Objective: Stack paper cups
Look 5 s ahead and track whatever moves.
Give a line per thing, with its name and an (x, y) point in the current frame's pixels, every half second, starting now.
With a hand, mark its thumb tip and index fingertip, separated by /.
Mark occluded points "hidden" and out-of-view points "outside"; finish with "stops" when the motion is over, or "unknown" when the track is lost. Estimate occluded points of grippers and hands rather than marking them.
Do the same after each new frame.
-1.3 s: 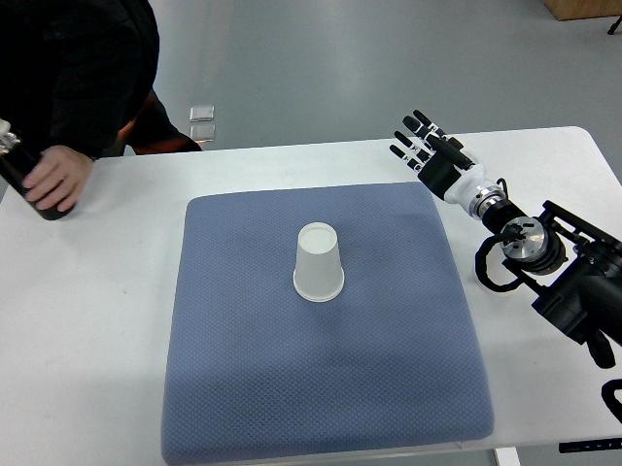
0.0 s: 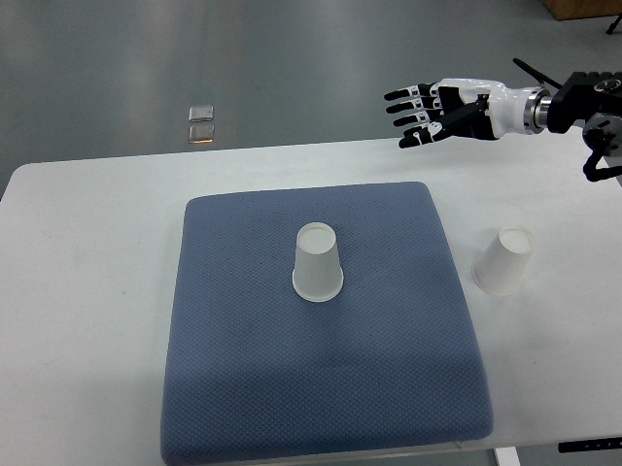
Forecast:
white paper cup: (503, 261) (503, 261) (503, 261) (503, 261) (503, 261) (503, 261) (503, 261) (503, 261) (503, 264) (509, 227) (547, 138)
right robot hand: (428, 135)/(386, 97) (468, 217)/(418, 180) (511, 219)/(446, 182) (582, 169)/(519, 120) (546, 206)/(503, 161) (540, 241)/(505, 194) (532, 258)/(500, 212) (522, 271)/(493, 225) (516, 274)/(492, 240) (522, 235)/(497, 206) (568, 144)/(532, 115)

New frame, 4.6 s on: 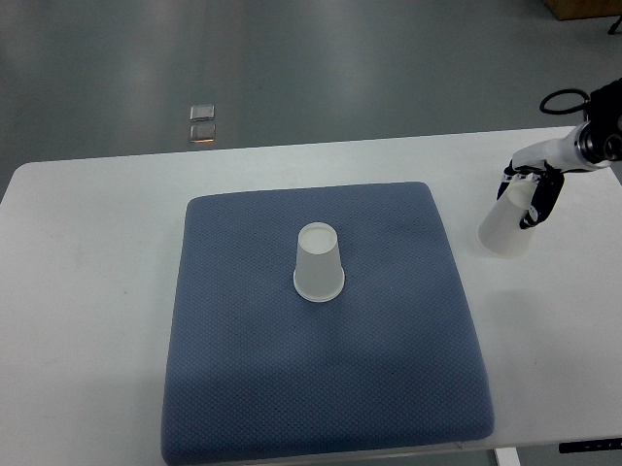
white paper cup: (510, 218) (557, 118) (475, 103) (418, 137) (361, 172) (315, 207) (318, 244) (319, 259) stops
right robot hand: (524, 226)/(499, 197) (579, 123)/(540, 94) (497, 109)/(455, 81) (437, 143)/(397, 115) (377, 178)/(339, 150) (329, 208)/(293, 180) (331, 220)/(296, 190) (323, 203)/(296, 167) (322, 167)/(305, 126) (382, 134)/(368, 101) (430, 118)/(415, 90)

